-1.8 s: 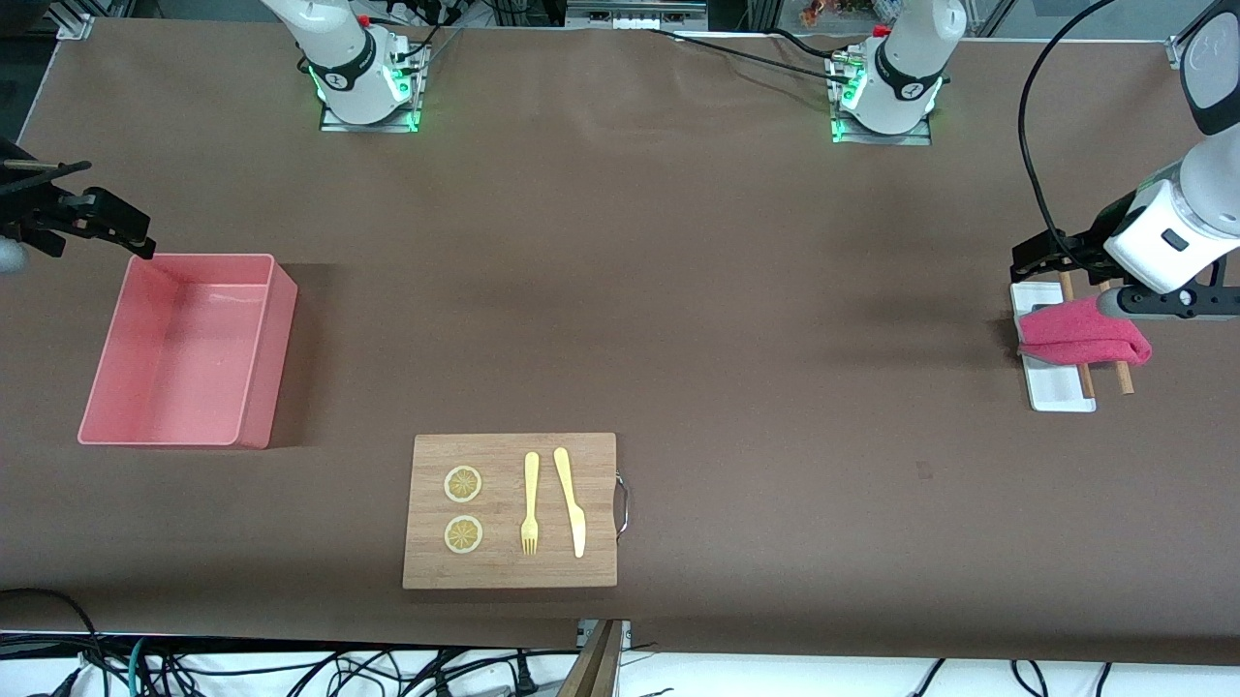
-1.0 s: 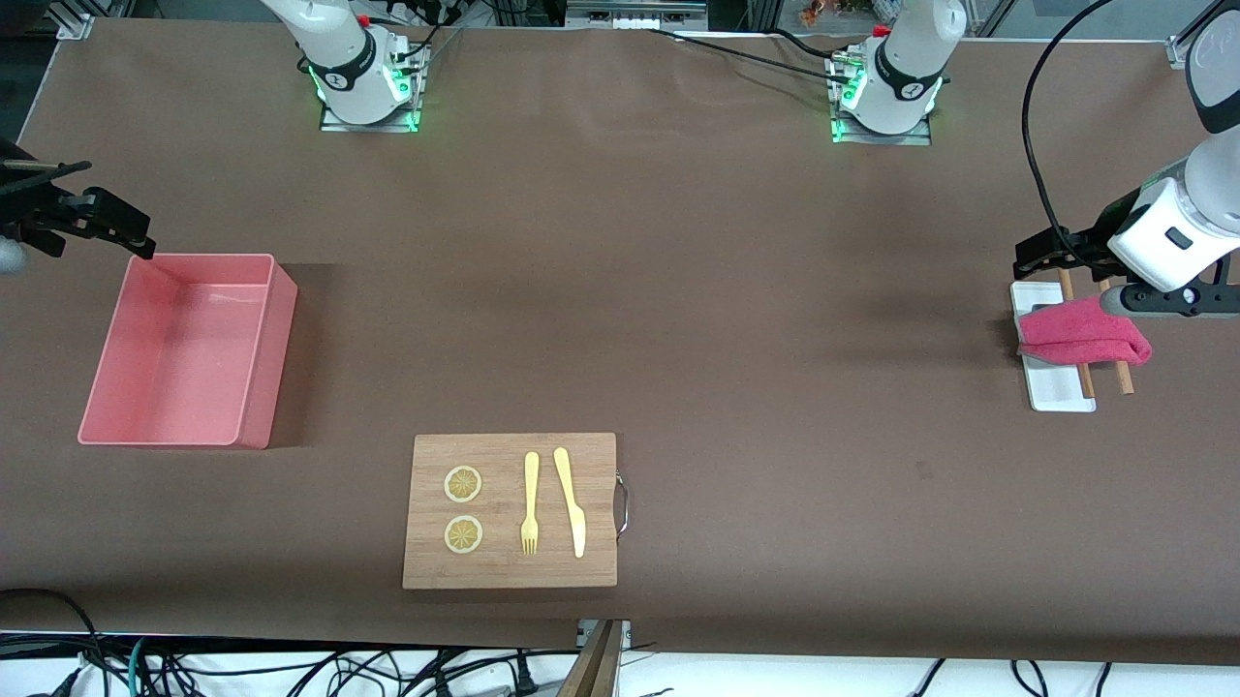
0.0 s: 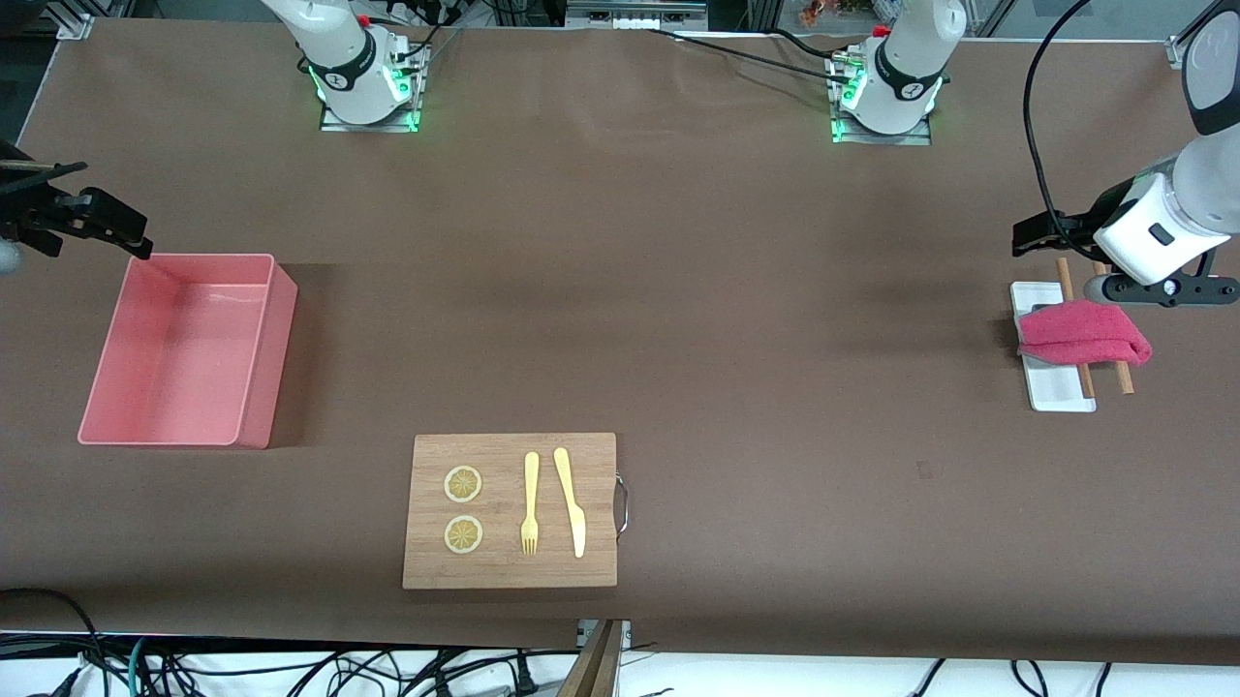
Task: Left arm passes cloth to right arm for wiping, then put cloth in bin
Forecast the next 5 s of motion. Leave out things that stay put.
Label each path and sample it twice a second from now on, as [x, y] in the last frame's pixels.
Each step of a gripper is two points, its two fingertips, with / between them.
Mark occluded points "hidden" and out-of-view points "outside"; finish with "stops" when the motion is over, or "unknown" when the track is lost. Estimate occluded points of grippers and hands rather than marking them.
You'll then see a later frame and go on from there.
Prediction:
pink cloth: [1085, 335] [1085, 335] [1085, 335] [1085, 335] [1085, 335] [1085, 335] [1085, 335] [1085, 334] [1091, 332] [1023, 337] [898, 339]
robot's left gripper: [1017, 249]/[1089, 251] [1021, 251]/[1097, 254] [1004, 296]/[1071, 303] [997, 311]/[1058, 313] [995, 322]/[1051, 318] [1009, 324]/[1037, 322] [1023, 326]/[1029, 325] [1035, 329]/[1036, 328] [1018, 319]/[1019, 319] [983, 297]/[984, 297] [928, 285]/[928, 285]
robot's right gripper: [61, 249]/[144, 252] [61, 249]/[144, 252] [61, 250]/[144, 252] [60, 251]/[143, 254] [60, 251]/[143, 254] [60, 251]/[143, 254] [60, 251]/[143, 254] [60, 252]/[144, 255] [63, 253]/[146, 255] [99, 269]/[177, 270] [233, 291]/[290, 310]

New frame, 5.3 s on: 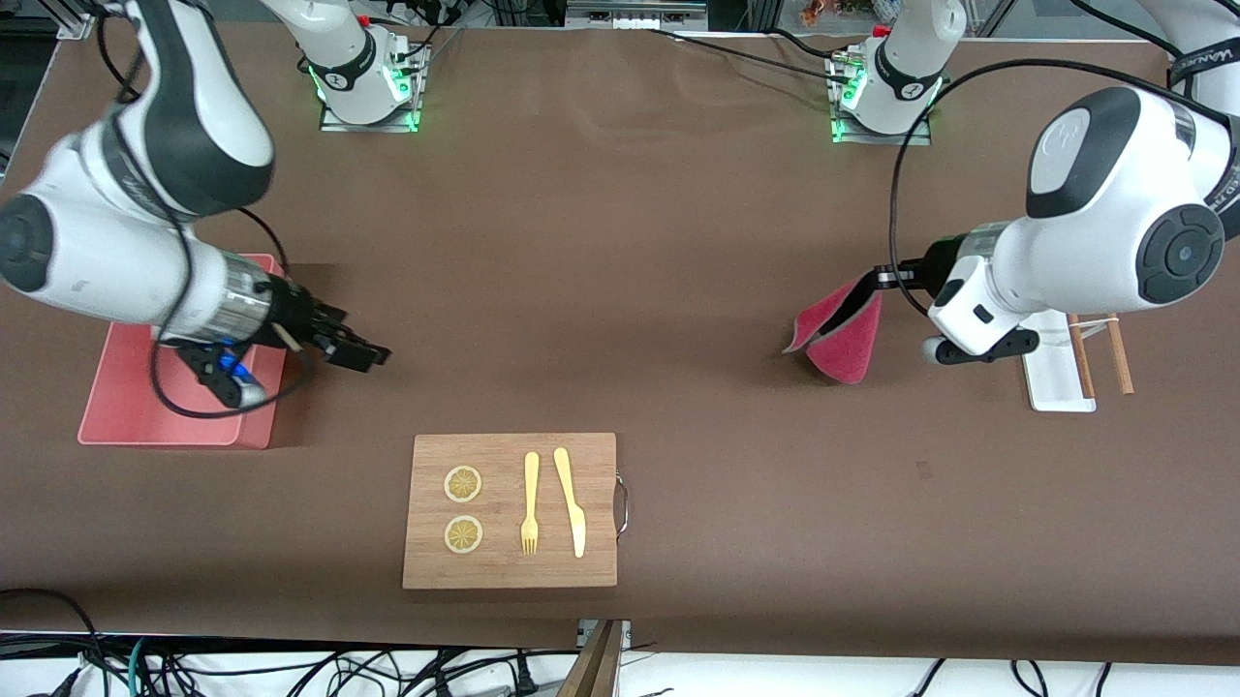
pink cloth: [839, 331] [774, 330] [708, 329] [639, 335] [634, 334] [637, 333] [623, 342] [612, 342] [585, 319] [557, 296] [508, 311]
robot's left gripper: [875, 275]/[876, 275] [735, 269]/[735, 269] [680, 282]/[680, 282] [655, 283]/[656, 283] [626, 287]/[627, 286] [628, 289]/[628, 289] [630, 292]/[630, 291] [625, 301]/[639, 285] [646, 328]/[682, 286] [741, 343]/[785, 305] [836, 336]/[897, 317]
robot's right gripper: [346, 321]/[386, 357] [461, 351]/[484, 400] [538, 355]/[554, 405] [572, 349]/[584, 400] [600, 327]/[615, 377] [615, 341]/[621, 360] [604, 364]/[604, 365] [600, 356]/[601, 357] [587, 328]/[588, 329] [553, 289]/[554, 290] [486, 319]/[487, 319]

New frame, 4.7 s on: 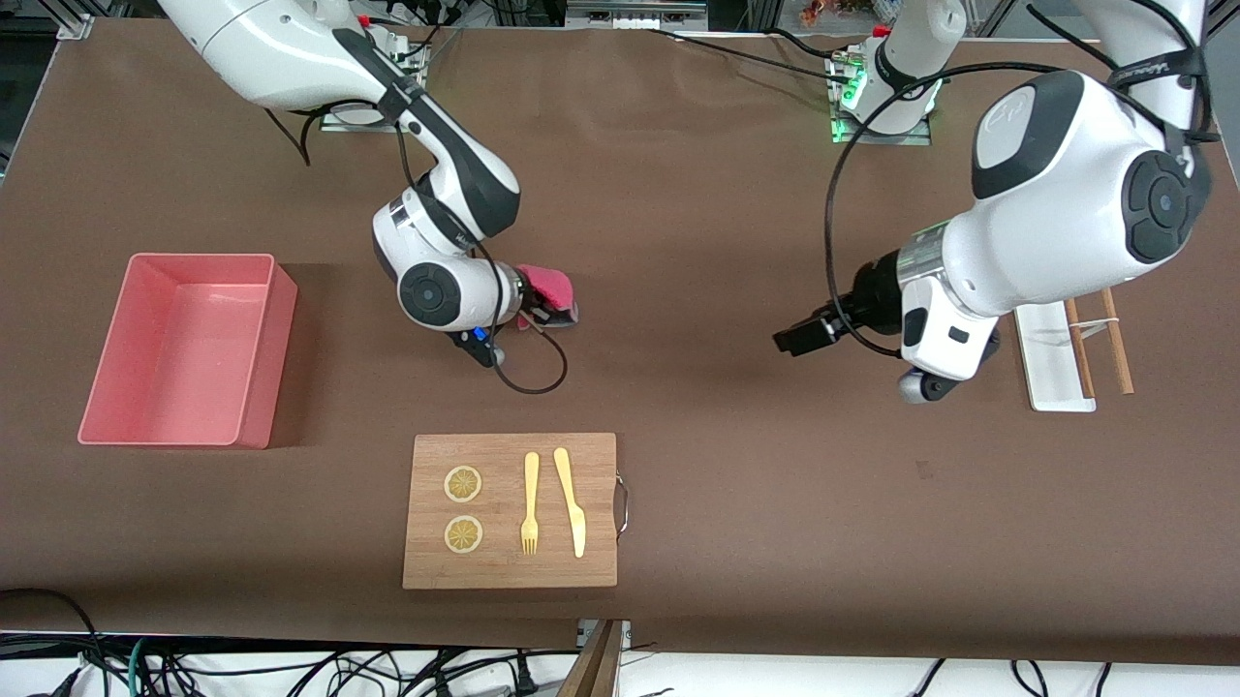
pink cloth: [542, 296] [485, 321] [420, 323] [385, 331] [402, 343] [462, 343] [480, 340] [438, 343] [354, 336] [242, 308] [180, 301]
robot's left gripper: [779, 340]/[829, 309] [873, 324]/[941, 315] [953, 274]/[1030, 284] [994, 274]/[1069, 281] [987, 254]/[1062, 263] stops
robot's right gripper: [534, 293]/[535, 293] [454, 333]/[456, 333] [389, 341]/[390, 342] [345, 351]/[347, 351] [400, 361]/[401, 362] [476, 361]/[477, 361] [491, 359]/[492, 360] [405, 370]/[406, 371] [344, 354]/[345, 354] [215, 292]/[217, 293] [142, 284]/[143, 284]

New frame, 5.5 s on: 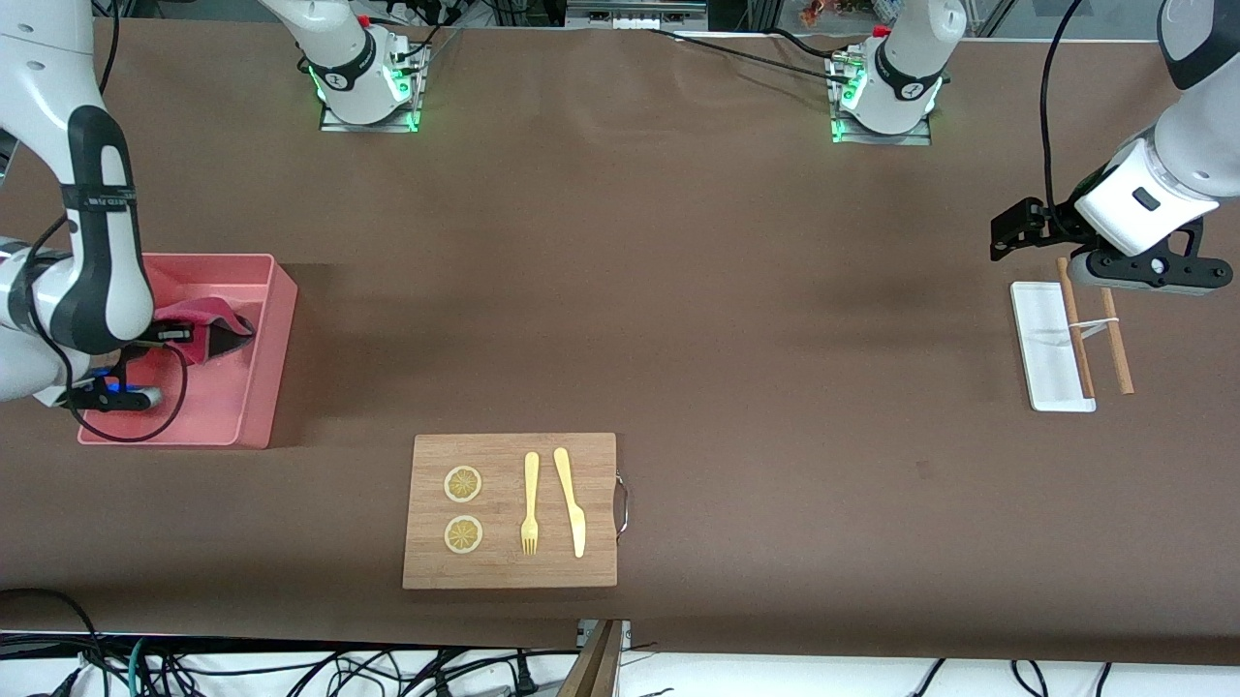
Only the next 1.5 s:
robot's right gripper: [186, 322]/[188, 322] [187, 355]/[205, 355] [131, 318]/[191, 318] [127, 275]/[198, 272]

